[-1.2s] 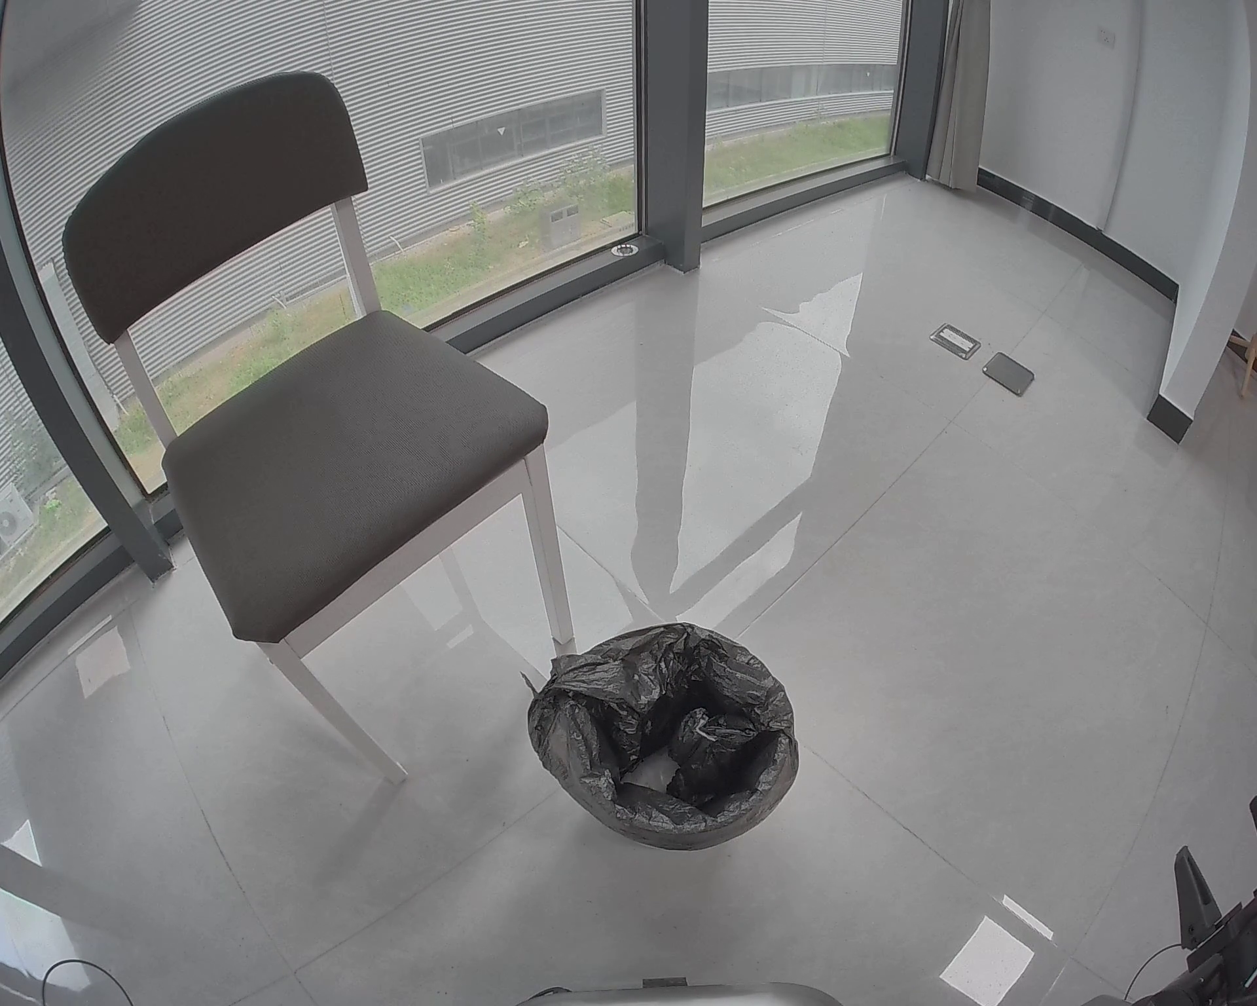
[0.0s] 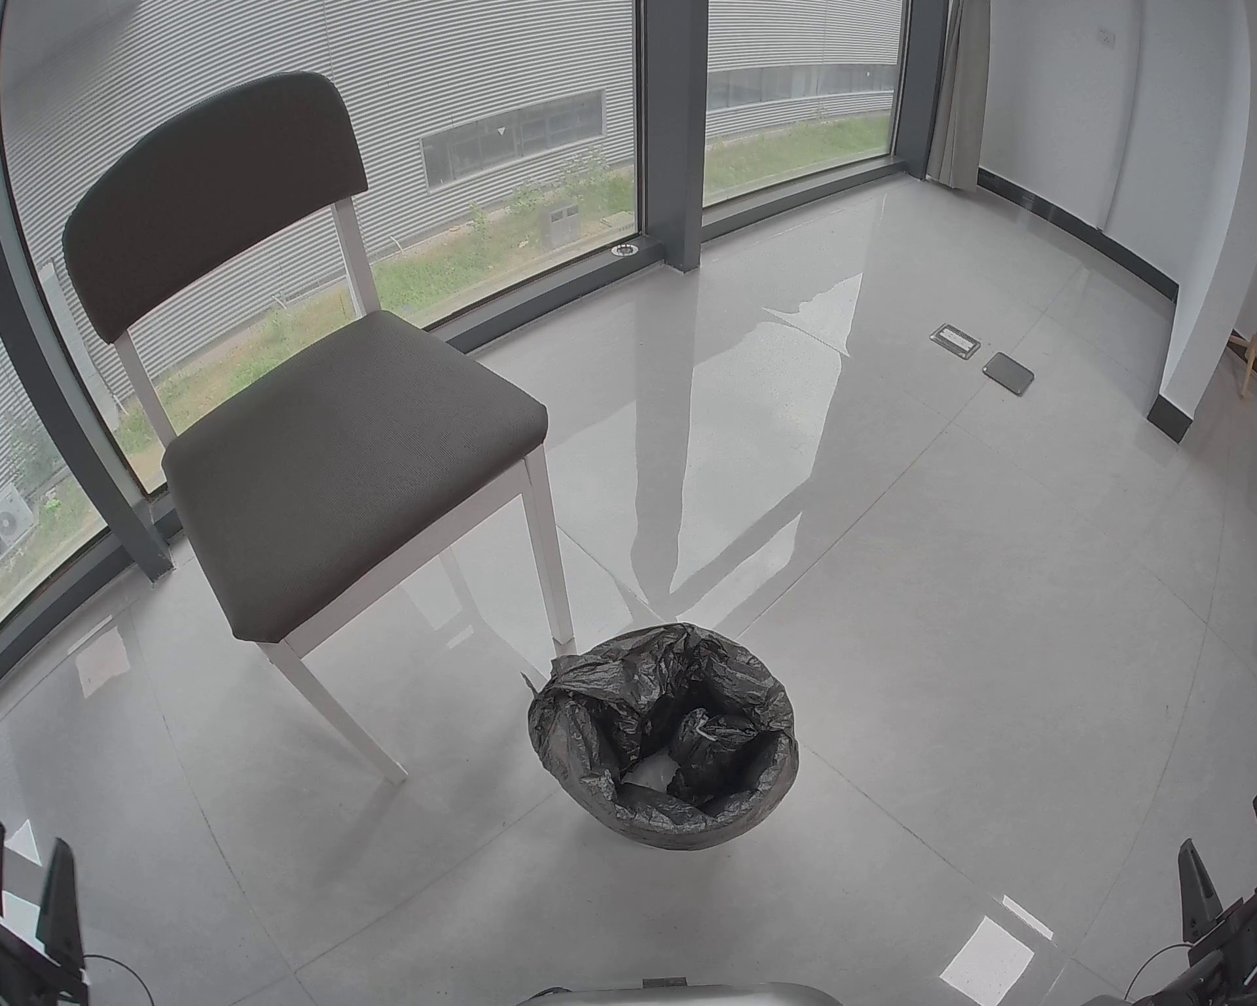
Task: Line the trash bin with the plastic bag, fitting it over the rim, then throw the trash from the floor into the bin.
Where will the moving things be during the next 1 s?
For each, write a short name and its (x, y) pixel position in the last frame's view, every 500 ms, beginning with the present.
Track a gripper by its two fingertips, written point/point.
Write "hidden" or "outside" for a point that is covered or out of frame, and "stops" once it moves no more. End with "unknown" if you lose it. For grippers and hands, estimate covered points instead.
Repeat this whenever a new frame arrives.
robot's left gripper: (18, 825)/(91, 858) (76, 849)/(171, 905) (77, 849)/(172, 905)

